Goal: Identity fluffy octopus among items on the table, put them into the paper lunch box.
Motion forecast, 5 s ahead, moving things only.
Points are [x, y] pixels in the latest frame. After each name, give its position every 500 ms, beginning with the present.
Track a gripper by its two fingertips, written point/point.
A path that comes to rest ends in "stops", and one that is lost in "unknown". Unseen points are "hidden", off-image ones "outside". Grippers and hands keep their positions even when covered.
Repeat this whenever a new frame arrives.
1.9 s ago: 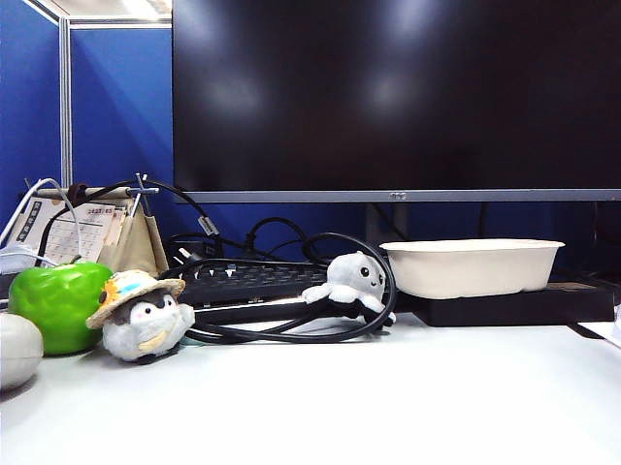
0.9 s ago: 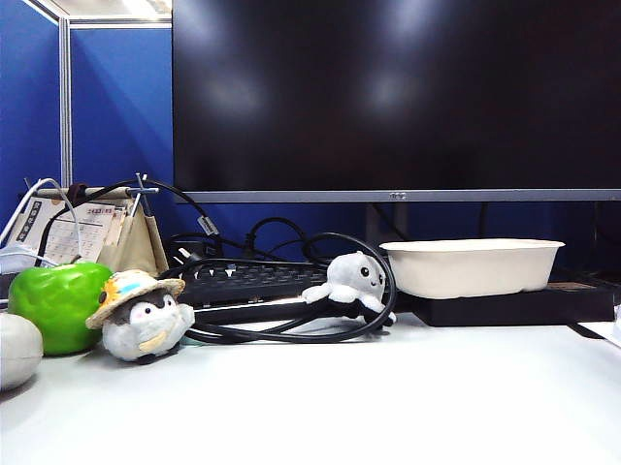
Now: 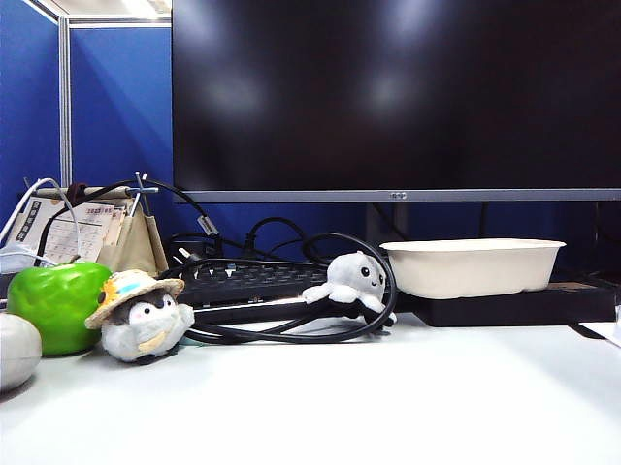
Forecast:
robot's left gripper: outside outside outside [24, 20]/[26, 15] [66, 19]/[67, 13] [64, 25]/[65, 20] [87, 82]/[89, 76] [207, 148]/[217, 133] [263, 147]/[275, 129] [295, 215]/[309, 198] [306, 260]/[322, 244]
robot's right gripper: outside outside outside [537, 55]/[538, 57] [427, 126]/[435, 137] [396, 142]/[403, 151] [405, 149]/[412, 157] [419, 137]/[426, 145] [426, 139]/[432, 146] [424, 132]/[431, 140] [424, 131]/[431, 139]

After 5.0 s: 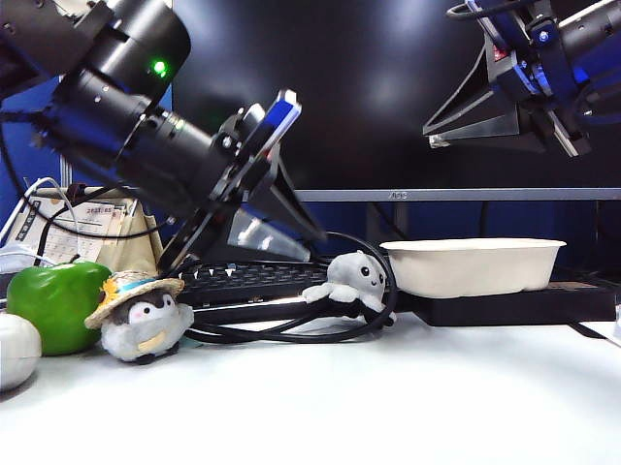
grey fluffy octopus: [351, 289] [351, 289] [351, 289] [351, 289] [352, 292] [360, 298] [363, 306] [357, 309] [334, 297] [308, 289] [310, 236]
robot's left gripper: [307, 256]/[324, 240] [298, 240]/[344, 199] [295, 297]/[342, 262] [313, 278]/[358, 243] [322, 308]/[367, 273] [337, 286]/[363, 265] [345, 302]/[351, 297] [353, 301]/[354, 300] [312, 293]/[313, 292] [295, 272]/[296, 271] [285, 231]/[286, 231]

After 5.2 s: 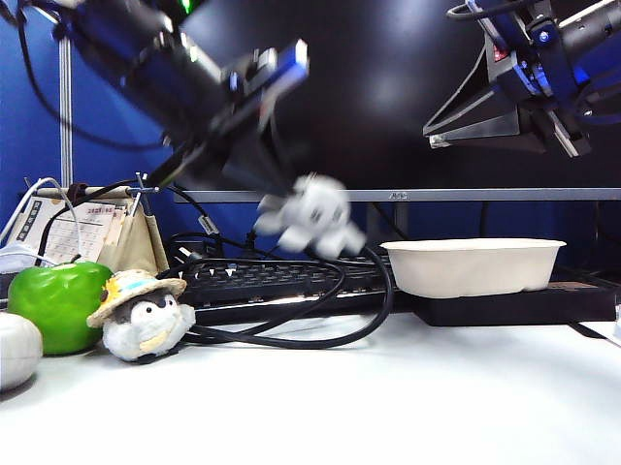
grey fluffy octopus: [311, 217] [354, 151] [401, 175] [433, 173] [442, 209] [443, 205] [447, 222] [439, 241] stops
robot's left gripper: [297, 201]/[298, 200] [341, 128]/[342, 127] [379, 173]/[380, 172] [420, 147]/[421, 146] [423, 201]/[424, 201] [434, 195]/[434, 195] [431, 212]/[432, 211] [421, 221]/[443, 201] [415, 221]/[448, 190] [383, 183]/[418, 153] [332, 82]/[368, 49]
robot's right gripper: [424, 131]/[431, 139] [428, 130]/[434, 137] [458, 137]/[465, 144] [465, 144]/[472, 151] [462, 142]/[469, 149] [460, 141]/[467, 148] [460, 141]/[467, 148] [460, 141]/[467, 148] [460, 141]/[467, 148] [460, 140]/[466, 148] [456, 132]/[462, 140]

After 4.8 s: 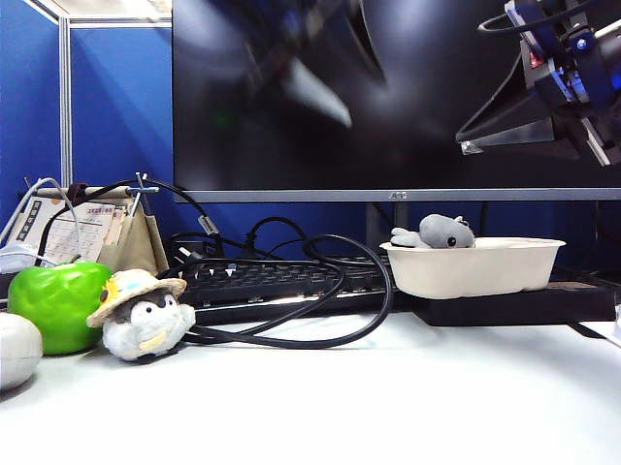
robot's left gripper: [348, 113]/[384, 82] [302, 38]/[324, 15] outside outside outside outside outside outside outside outside outside
robot's right gripper: [456, 137]/[462, 145] [448, 122]/[454, 131] [456, 73]/[457, 75] outside outside outside outside outside outside outside outside

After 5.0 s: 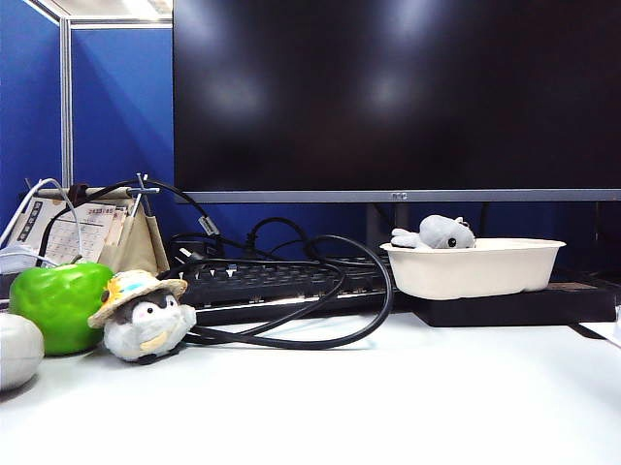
robot's left gripper: outside [1, 25]/[1, 25] [3, 120]/[3, 120] outside outside outside outside outside outside outside outside

